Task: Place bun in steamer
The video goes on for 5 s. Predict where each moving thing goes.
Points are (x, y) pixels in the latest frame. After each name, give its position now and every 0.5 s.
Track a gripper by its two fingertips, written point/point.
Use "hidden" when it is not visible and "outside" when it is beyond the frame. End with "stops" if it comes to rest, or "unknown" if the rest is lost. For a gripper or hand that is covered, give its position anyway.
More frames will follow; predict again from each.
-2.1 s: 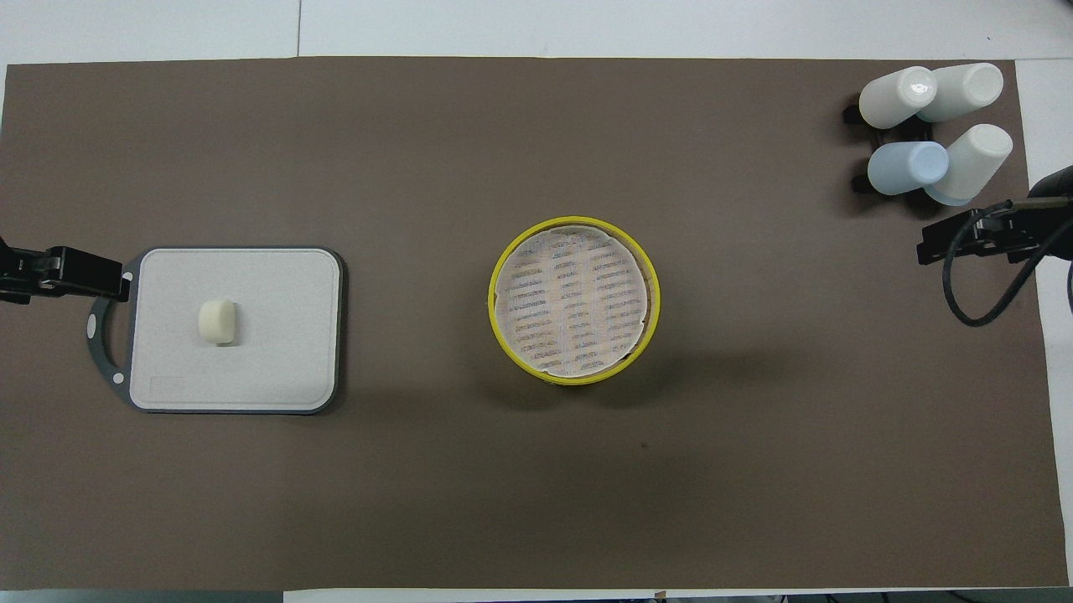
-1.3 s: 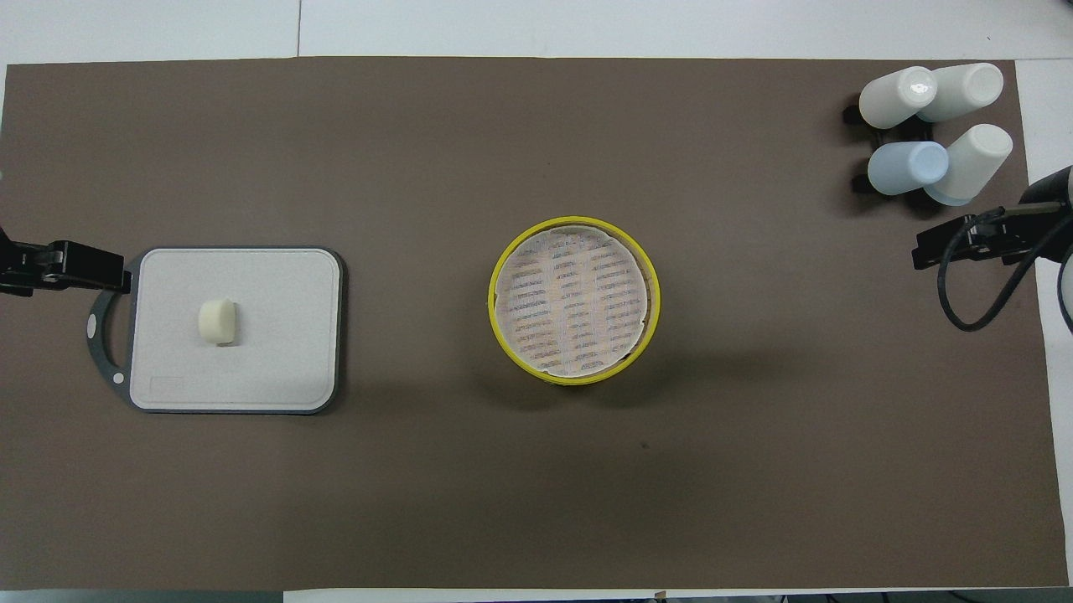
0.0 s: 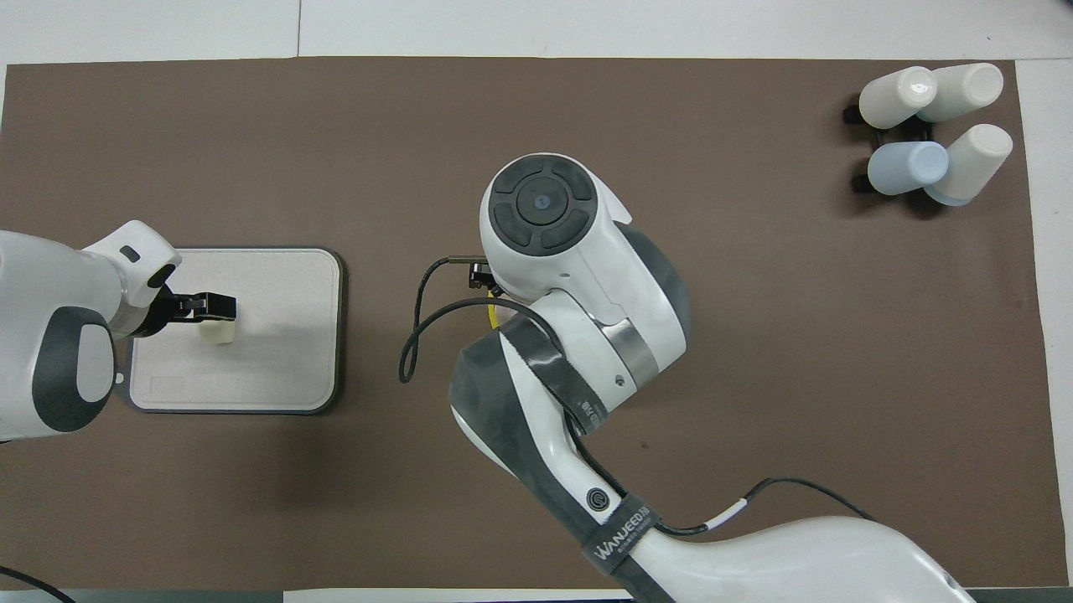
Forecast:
pale white bun: (218, 322) (218, 322) (218, 322) (218, 321) (213, 317) (243, 295) (335, 261) hidden hidden hidden hidden
yellow-rimmed steamer lid with white liner: (573, 300) (573, 300) (573, 300) (575, 299) (613, 266) (723, 191) (827, 163) (845, 166) (856, 167) (843, 174) (831, 173)
robot's left gripper: (225, 311)/(162, 317) (234, 320)/(173, 322) (240, 322)/(181, 323) (235, 322)/(202, 322) (229, 322)/(203, 322) (232, 289)/(209, 292) (407, 252)/(380, 259) (543, 284)/(516, 287) (584, 319)/(559, 320) (592, 317)/(555, 320) (549, 292)/(485, 305)
robot's right gripper: (575, 288)/(506, 283) (545, 289)/(478, 285) (527, 299)/(465, 297) (503, 298)/(491, 298) (534, 261)/(527, 261) (654, 178)/(647, 179) (741, 179)/(734, 179) (750, 179)/(743, 179) (766, 176)/(759, 176) (760, 175)/(753, 175) (747, 176)/(740, 175)

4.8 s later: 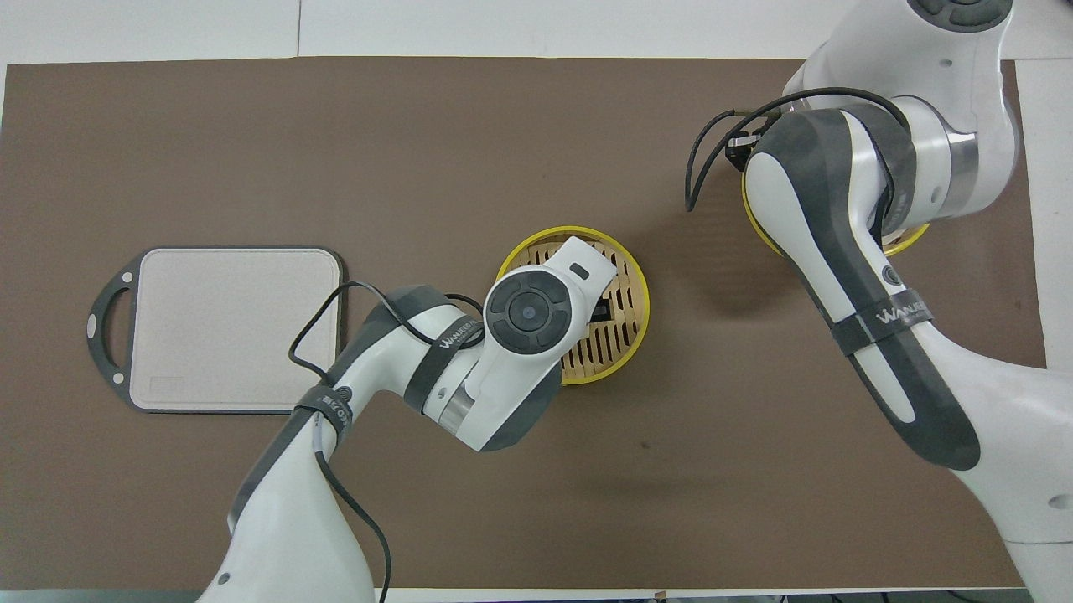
yellow-rimmed steamer lid with white liner: (842, 171) (819, 176) (670, 260) (610, 283) (577, 300) stops
robot's left gripper: (590, 312)/(531, 320) (471, 273)/(401, 293) (291, 265)/(215, 287) (175, 284)/(90, 296) (149, 304)/(57, 312) (140, 311)/(46, 319) (132, 285)/(36, 292) (128, 282)/(33, 289) (130, 278)/(36, 286) (134, 273)/(40, 280) (136, 272)/(42, 279)
robot's right gripper: (757, 175)/(750, 174) (721, 181)/(715, 181) (584, 241)/(578, 240) (522, 273)/(515, 271) (496, 286)/(490, 285) stops

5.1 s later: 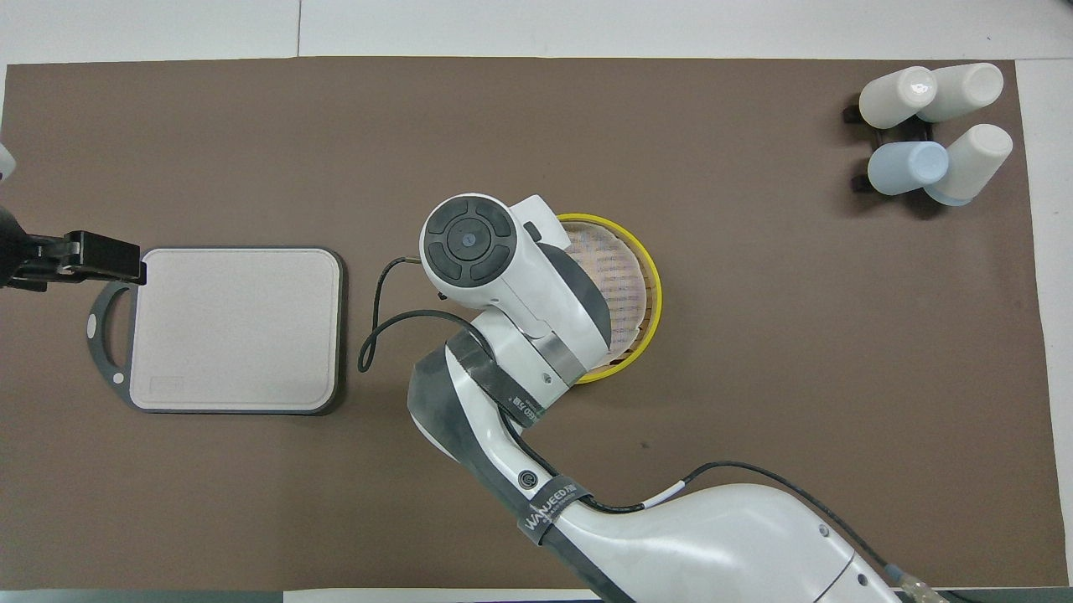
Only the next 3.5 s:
robot's right gripper: (498, 287)/(491, 285) (508, 286)/(477, 280) (640, 207)/(567, 206) (871, 156)/(793, 163) (950, 210)/(869, 210) (977, 244)/(893, 245) (1019, 244)/(935, 245) (1018, 245)/(934, 245)

